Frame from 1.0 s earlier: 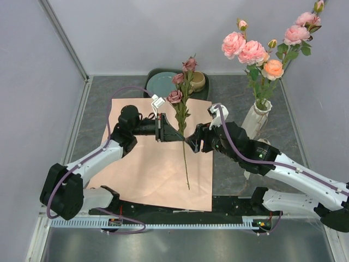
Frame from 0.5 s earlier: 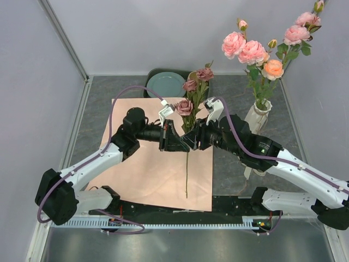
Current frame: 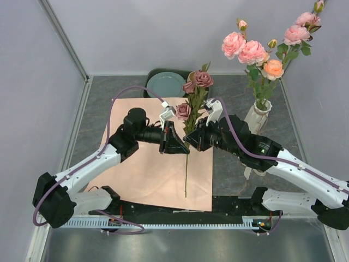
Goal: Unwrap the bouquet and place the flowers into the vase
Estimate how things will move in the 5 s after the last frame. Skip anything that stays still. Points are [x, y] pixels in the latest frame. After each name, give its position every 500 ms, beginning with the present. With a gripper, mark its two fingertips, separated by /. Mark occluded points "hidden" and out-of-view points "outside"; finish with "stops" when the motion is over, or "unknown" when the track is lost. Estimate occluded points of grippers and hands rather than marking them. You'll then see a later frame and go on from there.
mauve rose stem: [193, 118] [245, 94] [297, 71] [294, 63] [294, 56] [294, 63] [292, 80] [289, 90] [285, 97] stops
robot's left gripper: [189, 151]/[189, 151] [187, 143]/[190, 149] stops
robot's right gripper: [185, 137]/[185, 137] [220, 110]/[220, 110] [280, 90]/[280, 90] [284, 78]/[284, 78] [287, 66]/[287, 66] [289, 72]/[289, 72] [281, 90]/[281, 90] [276, 98]/[276, 98] [269, 103]/[272, 105] [260, 107]/[278, 117] [252, 121]/[271, 128]

